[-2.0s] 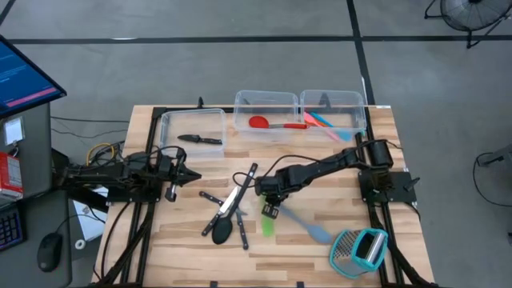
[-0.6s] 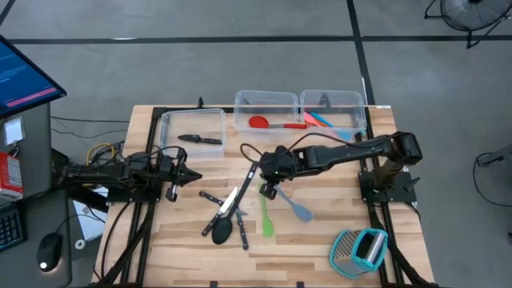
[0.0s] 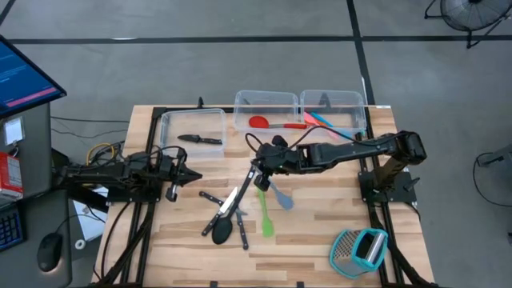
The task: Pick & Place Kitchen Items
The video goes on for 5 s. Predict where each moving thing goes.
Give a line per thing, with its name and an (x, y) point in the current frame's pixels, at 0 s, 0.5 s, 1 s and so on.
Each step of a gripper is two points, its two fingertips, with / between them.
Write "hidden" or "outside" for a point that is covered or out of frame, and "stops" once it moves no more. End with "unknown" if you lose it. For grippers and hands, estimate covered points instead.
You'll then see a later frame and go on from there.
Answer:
blue silicone spoon: (277, 191) (268, 161) (259, 132) (252, 107) (249, 104) (247, 101) (248, 104) (250, 106) (251, 107) (251, 104) (251, 102)
robot's right gripper: (253, 161)/(253, 161) (249, 142)/(249, 142) (248, 118)/(248, 118) (259, 75)/(259, 75) (251, 66)/(251, 66) (245, 76)/(245, 76) (249, 86)/(249, 86) (250, 88)/(251, 87) (249, 91)/(251, 88) (252, 97)/(258, 88) (259, 123)/(264, 113)

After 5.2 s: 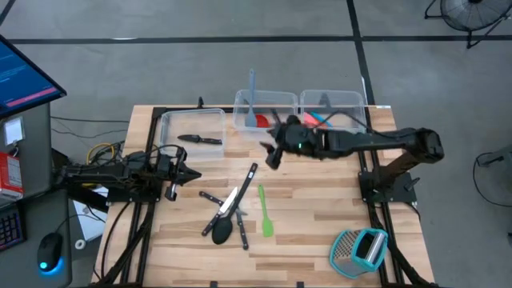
black serving spoon: (232, 210) (232, 210) (232, 210) (231, 212) (231, 215) (232, 216) (232, 217) (232, 217) (242, 215) (258, 213) (267, 212)
green silicone spatula: (266, 214) (266, 214) (266, 214) (266, 214) (266, 214) (266, 214) (266, 214) (266, 214) (268, 212) (272, 209) (278, 205)
black-handled knife: (241, 226) (241, 226) (241, 226) (241, 226) (241, 226) (241, 226) (241, 226) (241, 226) (249, 222) (262, 215) (275, 210)
robot's right gripper: (260, 141)/(267, 130) (256, 168)/(264, 159) (252, 167)/(263, 161) (248, 163)/(259, 158) (243, 174)/(253, 169) (236, 178)/(245, 175) (235, 169)/(243, 165) (234, 166)/(242, 162) (234, 168)/(243, 163) (239, 172)/(244, 169) (241, 171)/(242, 171)

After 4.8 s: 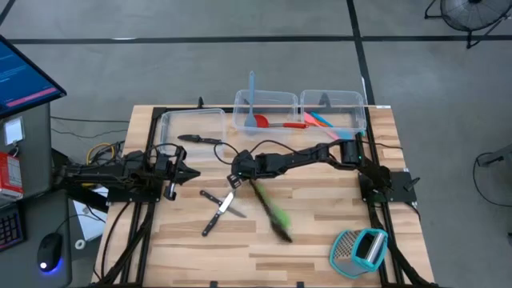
black serving spoon: (268, 212) (266, 208) (267, 166) (269, 126) (270, 100) (266, 107) (264, 112) (265, 109) (268, 107) (273, 111) (278, 112)
robot's right gripper: (241, 172)/(241, 172) (237, 163)/(237, 163) (237, 112)/(238, 112) (275, 80)/(275, 79) (283, 67)/(283, 66) (269, 71)/(269, 71) (263, 76)/(264, 74) (261, 78)/(263, 71) (271, 77)/(282, 67) (280, 73)/(292, 69) (269, 132)/(278, 122)

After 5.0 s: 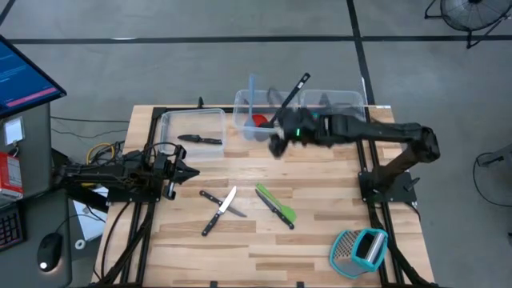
green silicone spatula: (278, 205) (278, 205) (278, 205) (278, 205) (279, 205) (280, 204) (281, 193) (279, 169) (298, 103) (326, 102) (326, 110)
robot's right gripper: (269, 132)/(278, 122) (268, 196)/(276, 185) (272, 203)/(278, 191) (278, 205)/(284, 194) (283, 218)/(289, 207) (289, 222)/(294, 212) (288, 217)/(289, 214) (285, 197)/(285, 197) (302, 129)/(302, 129) (343, 115)/(343, 115) (351, 118)/(352, 117)

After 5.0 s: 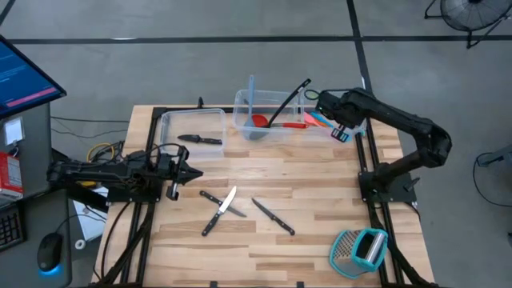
green silicone spatula: (326, 110) (330, 120) (330, 126) (331, 130) stops
robot's left gripper: (203, 174)/(203, 174) (202, 174)/(202, 174) (202, 174)/(202, 174) (202, 174)/(202, 174) (202, 174)/(202, 174) (202, 174)/(202, 174) (202, 173)/(202, 173) (202, 173)/(202, 173) (197, 169)/(197, 169) (175, 155)/(175, 156) (168, 149)/(168, 149)
robot's right gripper: (351, 118)/(352, 117) (351, 119)/(351, 118) (350, 122)/(350, 120) (348, 125)/(350, 121) (322, 122)/(330, 113) (292, 187)/(297, 175) (276, 213)/(280, 201) (274, 214)/(277, 202) (273, 201)/(276, 188) (280, 199)/(282, 186) (299, 188)/(301, 173)

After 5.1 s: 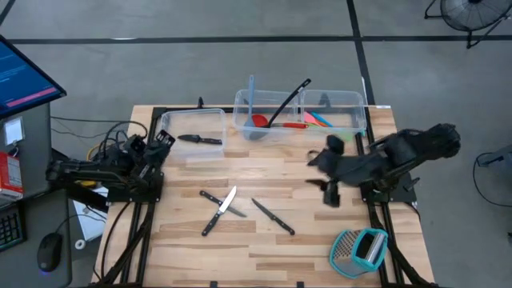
robot's left gripper: (171, 145)/(171, 145) (208, 151)/(208, 151) (198, 135)/(198, 135) (210, 140)/(210, 140) (215, 163)/(215, 163) (214, 174)/(214, 176) (214, 173)/(214, 178) (216, 182)/(217, 187) (218, 196)/(218, 204) (203, 199)/(207, 205) (215, 203)/(218, 210)
robot's right gripper: (306, 181)/(307, 166) (340, 158)/(340, 140) (352, 152)/(351, 138) (337, 169)/(336, 156) (332, 183)/(329, 170) (326, 186)/(323, 177) (322, 179)/(321, 173) (329, 198)/(326, 191) stops

